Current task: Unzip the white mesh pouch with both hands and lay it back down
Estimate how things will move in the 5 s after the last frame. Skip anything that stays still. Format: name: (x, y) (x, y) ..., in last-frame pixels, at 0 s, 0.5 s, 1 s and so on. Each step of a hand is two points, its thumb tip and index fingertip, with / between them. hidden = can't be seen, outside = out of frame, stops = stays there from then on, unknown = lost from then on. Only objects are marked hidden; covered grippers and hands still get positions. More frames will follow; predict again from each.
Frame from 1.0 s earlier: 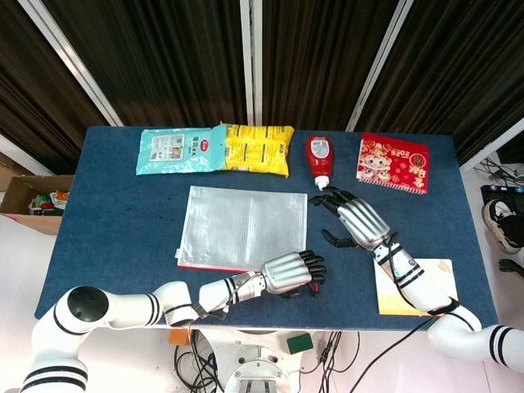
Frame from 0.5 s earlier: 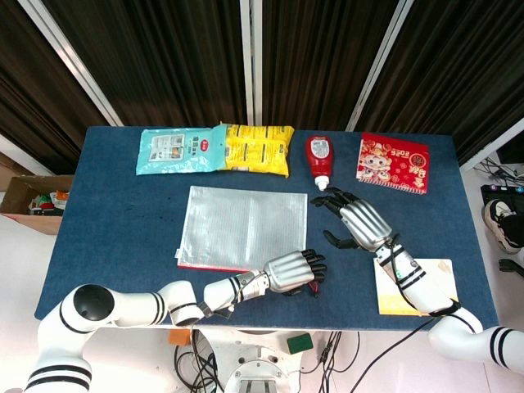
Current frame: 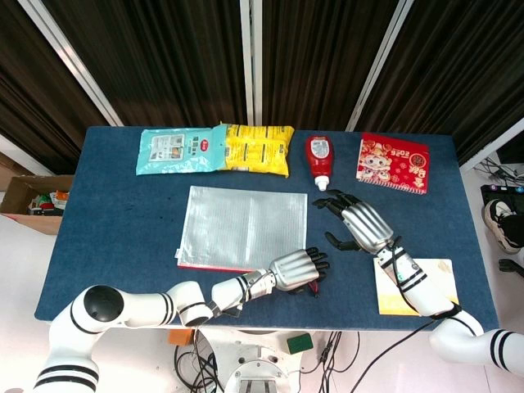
white mesh pouch with red zipper: (244, 230) (244, 230) (244, 230) (244, 230) (244, 230) (242, 228) (234, 225) (232, 224) stops
left robot hand: (311, 287)/(320, 279) (312, 286)/(320, 279) (310, 286)/(318, 280) (308, 285)/(315, 279) (304, 281)/(311, 275) (286, 261)/(291, 255) (269, 242)/(271, 237) (260, 236)/(263, 230) (260, 234)/(263, 228) (259, 234)/(262, 228) (252, 233)/(255, 228)
right robot hand: (326, 233)/(313, 204) (328, 233)/(316, 202) (330, 233)/(318, 202) (333, 232)/(321, 202) (340, 231)/(329, 200) (349, 232)/(337, 202) (335, 242)/(322, 217) (287, 238)/(275, 219) (266, 235)/(261, 219) (265, 236)/(261, 222) (265, 235)/(262, 225)

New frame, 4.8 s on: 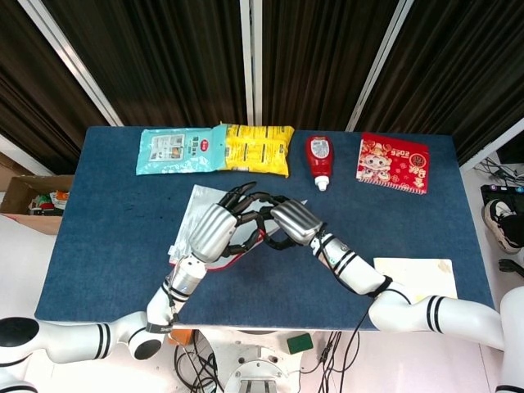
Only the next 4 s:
white mesh pouch with red zipper: (231, 224) (230, 221) (235, 220) (238, 216) (243, 211) (245, 210) (243, 219) (248, 229) (255, 236)
left robot hand: (258, 233)/(261, 227) (242, 234)/(245, 229) (229, 241)/(231, 236) (219, 248)/(221, 243) (190, 246)/(192, 240) (162, 241)/(163, 235) (157, 241)/(155, 212) (139, 239)/(133, 200) (122, 237)/(113, 194)
right robot hand: (264, 236)/(260, 223) (266, 234)/(264, 227) (269, 230)/(269, 223) (272, 226)/(271, 219) (288, 221)/(286, 213) (296, 222)/(295, 215) (286, 238)/(284, 231) (307, 264)/(294, 237) (332, 287)/(307, 239)

